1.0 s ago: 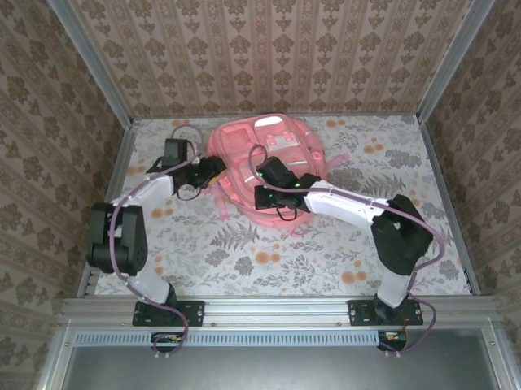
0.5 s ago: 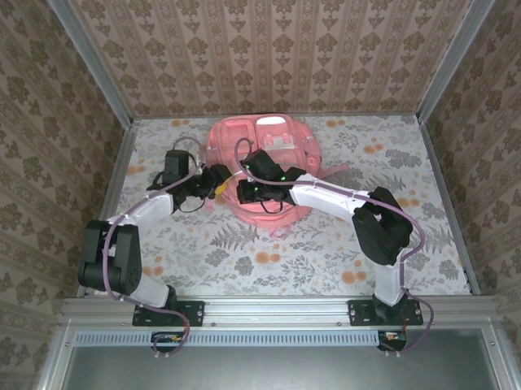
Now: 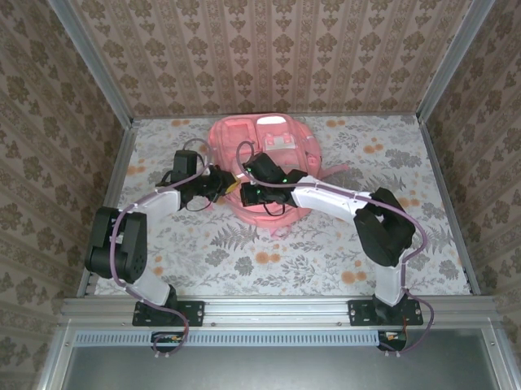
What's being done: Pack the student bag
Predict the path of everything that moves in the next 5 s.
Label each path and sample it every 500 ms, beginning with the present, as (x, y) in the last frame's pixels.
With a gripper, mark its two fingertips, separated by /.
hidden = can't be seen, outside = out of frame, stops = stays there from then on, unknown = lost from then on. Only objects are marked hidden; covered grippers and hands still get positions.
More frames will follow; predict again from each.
pink backpack: (265, 169) (264, 169) (261, 168) (257, 168) (252, 167) (257, 170) (262, 173) (266, 175) stops
robot's left gripper: (236, 182)/(237, 182) (234, 181)/(234, 181) (219, 174)/(220, 172) (205, 183)/(212, 171) (222, 185)/(224, 180) (222, 185)/(222, 185) (218, 186)/(224, 179) (173, 178)/(196, 163) (129, 196)/(155, 180) (143, 181)/(172, 175) (154, 186)/(182, 184)
robot's right gripper: (244, 196)/(244, 196) (280, 189)/(280, 189) (285, 185)/(285, 185) (242, 196)/(242, 196) (241, 198)/(241, 198) (266, 191)/(266, 191) (271, 182)/(271, 182) (304, 177)/(329, 173) (366, 168)/(398, 174) (360, 180)/(390, 182) (354, 178)/(384, 179)

